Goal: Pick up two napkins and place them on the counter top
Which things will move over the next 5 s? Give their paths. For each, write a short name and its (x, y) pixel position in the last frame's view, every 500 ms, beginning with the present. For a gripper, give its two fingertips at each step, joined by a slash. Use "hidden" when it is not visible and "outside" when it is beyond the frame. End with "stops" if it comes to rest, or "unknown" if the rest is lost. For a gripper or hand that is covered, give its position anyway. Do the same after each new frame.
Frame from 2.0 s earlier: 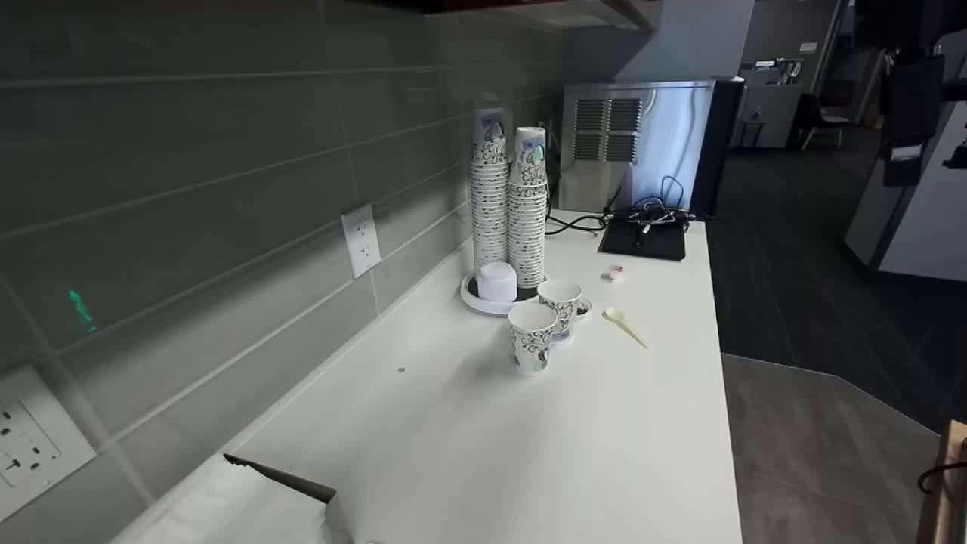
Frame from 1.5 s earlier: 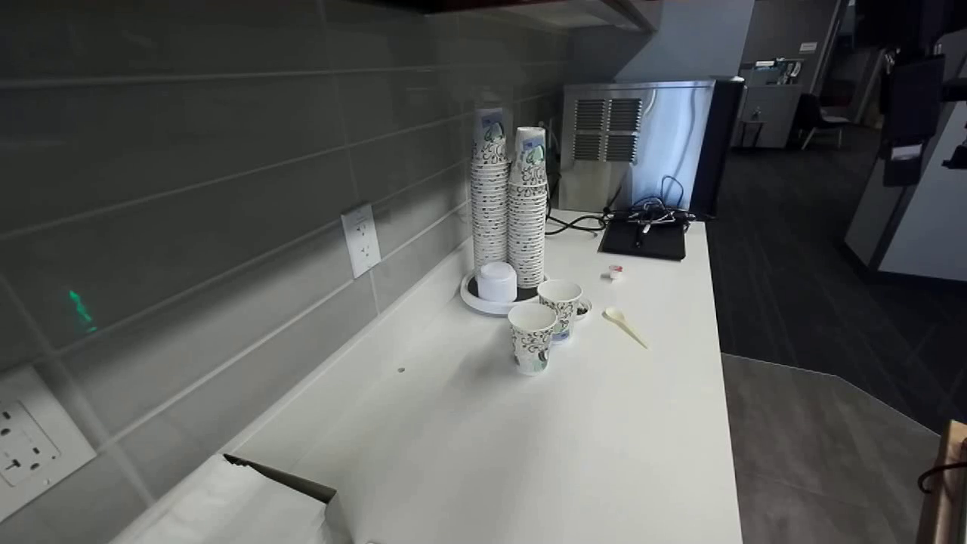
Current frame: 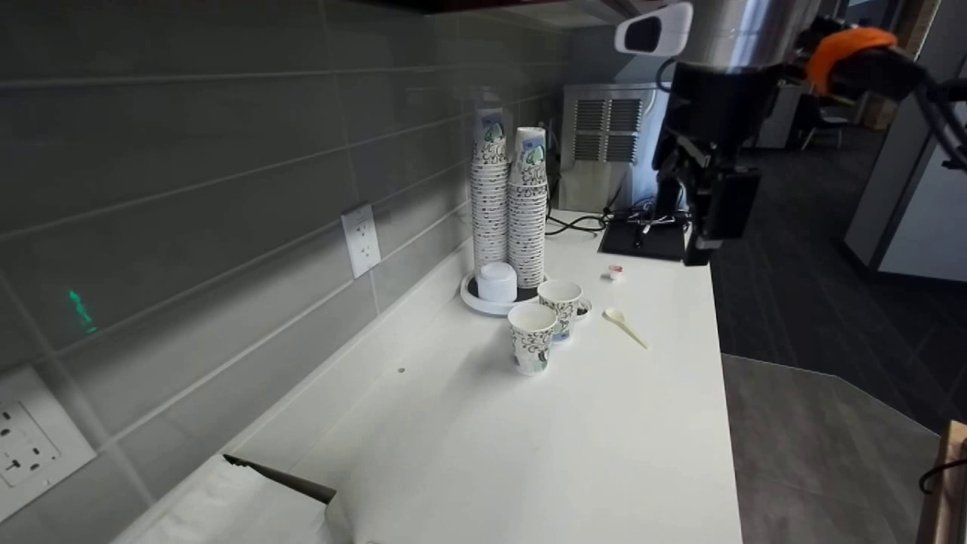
gripper: (665, 211)/(693, 256) (559, 263)/(587, 310) (475, 324)/(516, 372) (412, 349)/(471, 398) (413, 349)/(471, 398) (367, 380)/(415, 428) (314, 430)/(359, 477) (265, 463)/(313, 510) (265, 485)/(307, 524) (256, 496)/(294, 529) (252, 505)/(282, 532)

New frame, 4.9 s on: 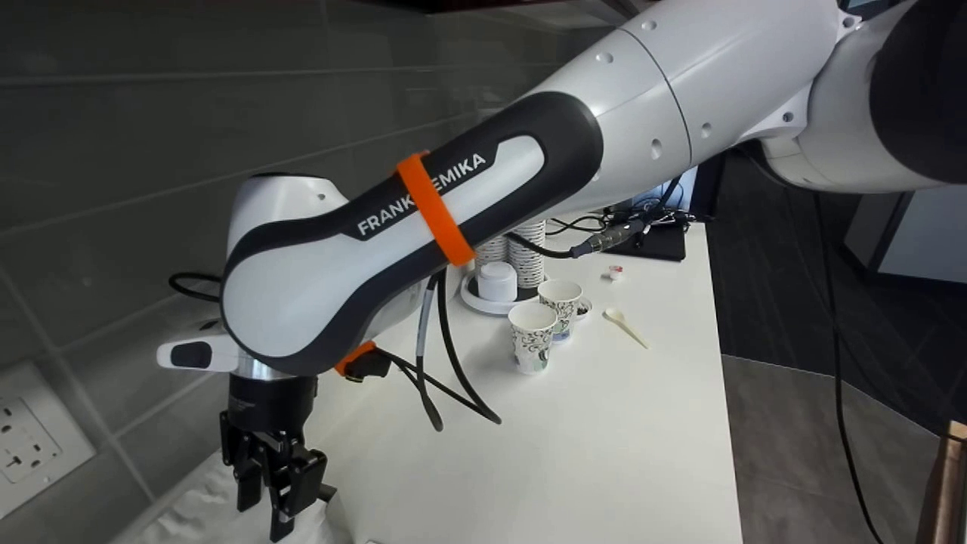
white paper napkin: (257, 523) (257, 523) (257, 523) (254, 524) (242, 526) (213, 496) (272, 471) (336, 446) (411, 420) (429, 408) (469, 398)
white paper napkin: hidden hidden hidden hidden hidden (224, 508) (281, 487) (342, 465) (418, 447) (436, 436) (475, 425)
gripper: (253, 503)/(284, 531) (251, 509)/(279, 533) (253, 516)/(269, 530) (257, 523)/(261, 526) (241, 520)/(241, 521) (232, 466)/(233, 467) (279, 439)/(279, 440) (350, 419)/(350, 419) (425, 401)/(425, 402) (435, 398)/(435, 399) (481, 385)/(480, 385)

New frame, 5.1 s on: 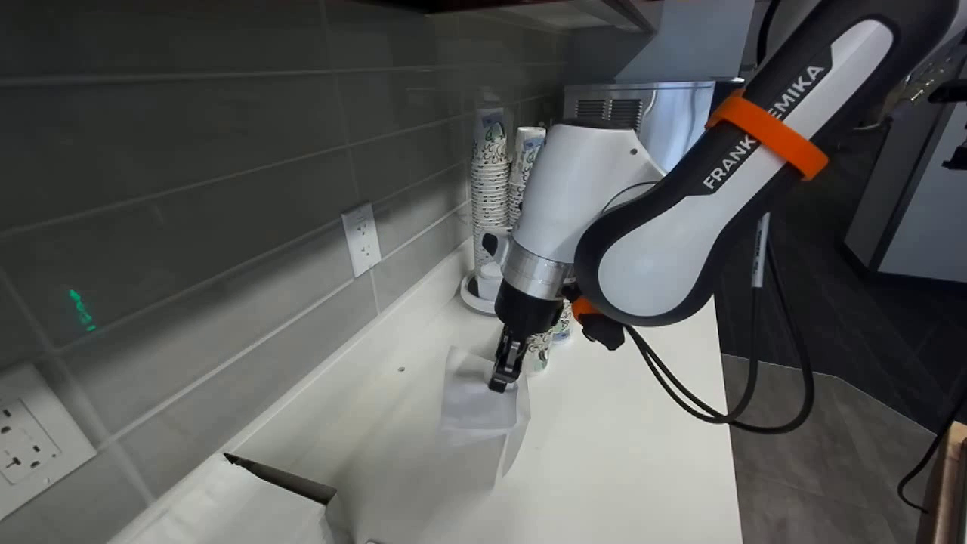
white paper napkin: (483, 396) (539, 402) (582, 388) (605, 380) (614, 388) stops
white paper napkin: (489, 422) (543, 419) (587, 401) (609, 389) (617, 392) stops
gripper: (496, 387)/(496, 387) (552, 398)/(551, 399) (600, 388)/(599, 389) (624, 371)/(623, 371) (634, 367)/(623, 379) (650, 356)/(627, 382) (650, 358)/(624, 385) (642, 357)/(623, 390) (634, 380)/(625, 421) (627, 392)/(626, 435) (616, 408)/(616, 428)

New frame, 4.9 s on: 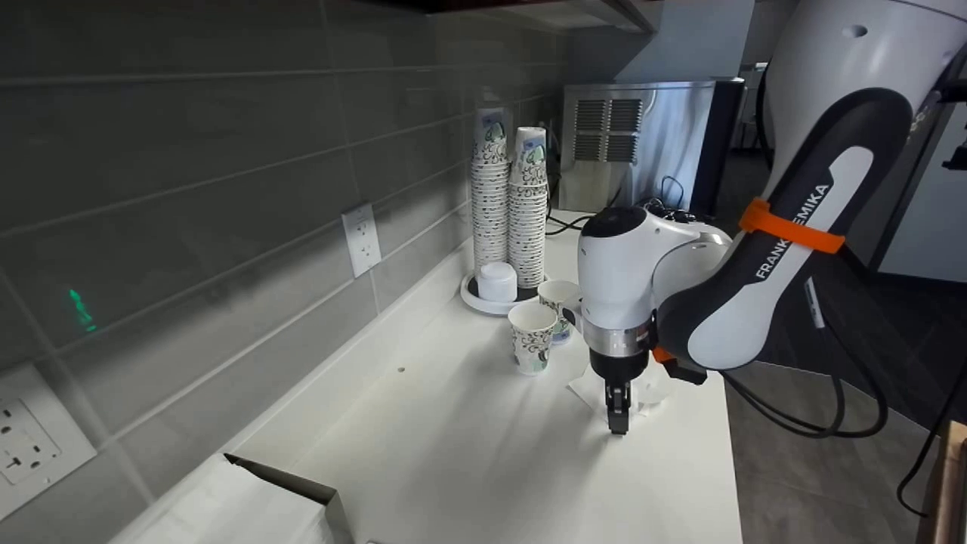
white paper napkin: (616, 394) (616, 392) (616, 390) (605, 398) (591, 404) (584, 408) (579, 412) (574, 415) (571, 418) (565, 426) (542, 456)
white paper napkin: (619, 396) (619, 394) (619, 392) (608, 400) (593, 406) (585, 409) (579, 412) (574, 415) (571, 417) (566, 418) (559, 417)
gripper: (618, 403)/(618, 430) (614, 410)/(615, 427) (615, 419)/(615, 419) (601, 417)/(601, 418) (590, 423)/(590, 424) (577, 395)/(577, 395) (576, 379)/(576, 380) (566, 397)/(566, 398) (563, 415)/(564, 416) (558, 423)/(558, 424) (544, 462)/(544, 463)

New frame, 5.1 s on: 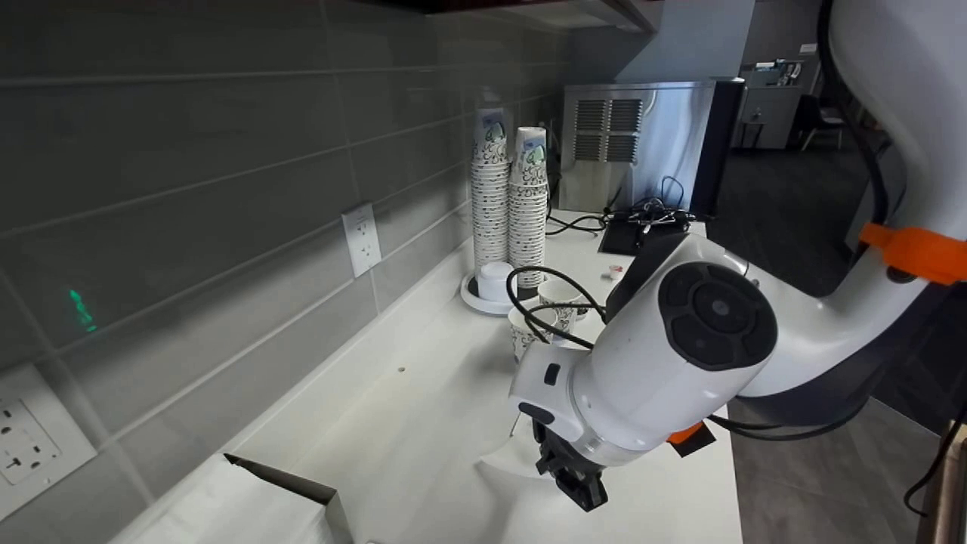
white paper napkin: (538, 461) (524, 479) (556, 509) (580, 511) (571, 506) (563, 486) (558, 473) (555, 468) (562, 482) (559, 488) (553, 495)
gripper: (543, 468)/(543, 468) (530, 481)/(542, 503) (547, 444)/(577, 506) (562, 418)/(597, 490) (560, 427)/(595, 498) (560, 413)/(588, 478) (567, 417)/(592, 477) (563, 426)/(588, 487) (568, 469)/(601, 532) (559, 479)/(594, 542) (554, 495)/outside

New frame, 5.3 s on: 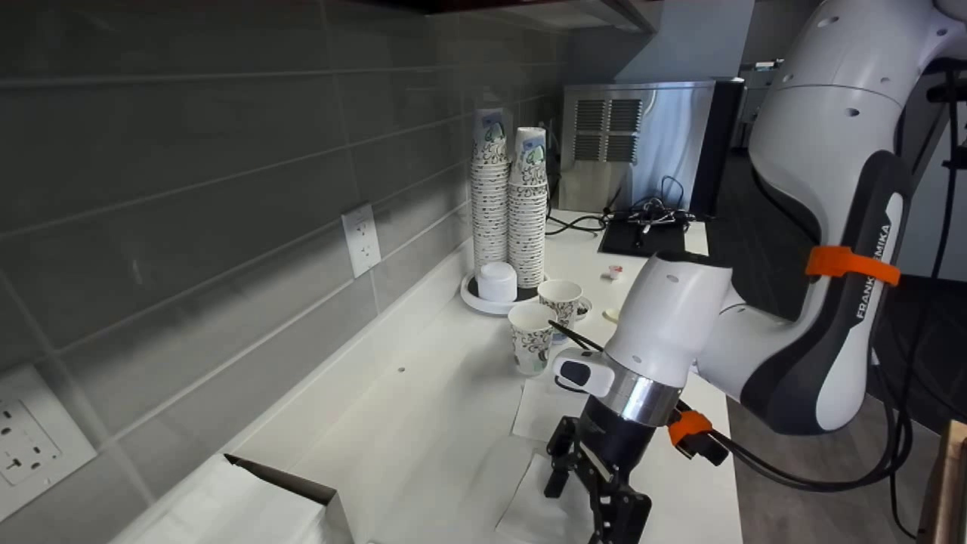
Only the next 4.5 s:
white paper napkin: (550, 499) (556, 511) (556, 511) (556, 510) (556, 501) (553, 472) (551, 458) stops
gripper: (552, 499)/outside (559, 502)/outside (558, 501)/outside (560, 507)/outside (558, 505)/outside (549, 467)/(550, 510) (549, 442)/(545, 490) (559, 435)/(558, 492) (626, 391)/(639, 450) (620, 319)/(615, 366)

